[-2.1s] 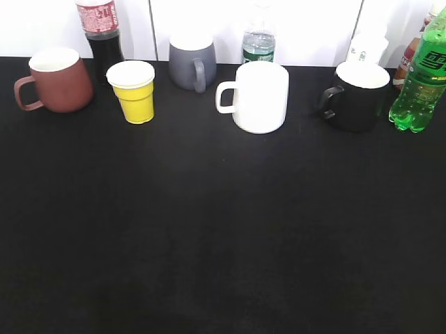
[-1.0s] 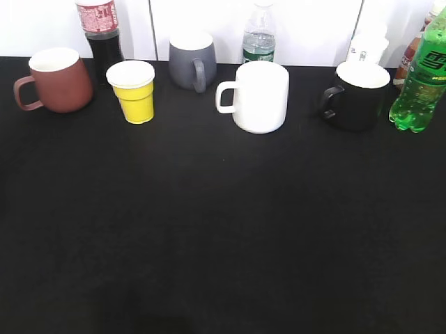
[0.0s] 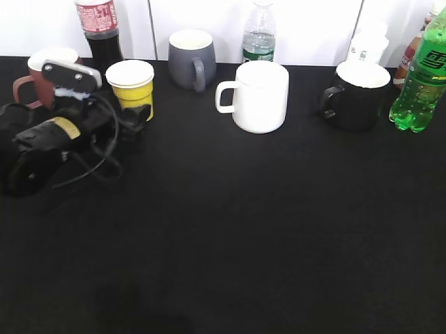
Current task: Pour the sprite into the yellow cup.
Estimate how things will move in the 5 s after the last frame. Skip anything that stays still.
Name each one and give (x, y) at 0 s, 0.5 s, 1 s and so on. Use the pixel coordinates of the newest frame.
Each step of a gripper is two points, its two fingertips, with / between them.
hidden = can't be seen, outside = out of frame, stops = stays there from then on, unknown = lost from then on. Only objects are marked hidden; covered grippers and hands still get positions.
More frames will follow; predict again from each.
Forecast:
yellow paper cup: (133, 92) (134, 89) (134, 80) (115, 92) (113, 109) (113, 110) (113, 110) (125, 121) (143, 128) (160, 134) (160, 135)
green Sprite bottle: (427, 71) (427, 71) (427, 71) (427, 71) (427, 71) (427, 71) (428, 71) (441, 73) (341, 63) (245, 54) (247, 59)
robot's left gripper: (112, 101)/(146, 110) (129, 91)/(161, 99) (134, 70)/(158, 77) (124, 101)/(147, 119) (123, 106)/(147, 124) (123, 106)/(147, 124) (123, 105)/(147, 124) (140, 120)/(160, 140) (180, 139)/(198, 165) (174, 132)/(193, 155) (174, 132)/(194, 155)
robot's right gripper: outside outside outside outside outside (417, 90)/outside (403, 82)/(441, 85) (419, 78)/outside (268, 97)/(292, 74) (271, 69)/(282, 35) (278, 57)/(284, 22)

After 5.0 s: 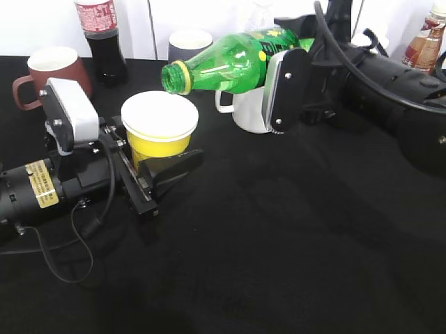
yellow paper cup: (160, 134) (162, 137) (149, 126) (133, 102) (138, 86) (141, 78) stops
green Sprite bottle: (247, 59) (245, 58) (265, 44) (326, 38) (402, 47) (445, 52) (445, 53) (441, 60) (424, 64) (423, 66) (422, 68)
robot's left gripper: (174, 132)/(193, 155) (176, 134)/(195, 158) (173, 132)/(193, 155) (93, 62)/(122, 71) (139, 68)/(161, 76) (145, 79)/(167, 86) (133, 100)/(160, 107) (70, 80)/(106, 91) (79, 82)/(115, 93) (75, 76)/(111, 87) outside/(19, 140)
robot's right gripper: (278, 57)/(284, 23) (279, 51)/(283, 16) (275, 53)/(287, 18) (280, 21)/(311, 16) (425, 24)/outside (438, 39)/outside (439, 39)/outside (429, 64)/outside (394, 75)/(429, 73) (410, 116)/outside outside

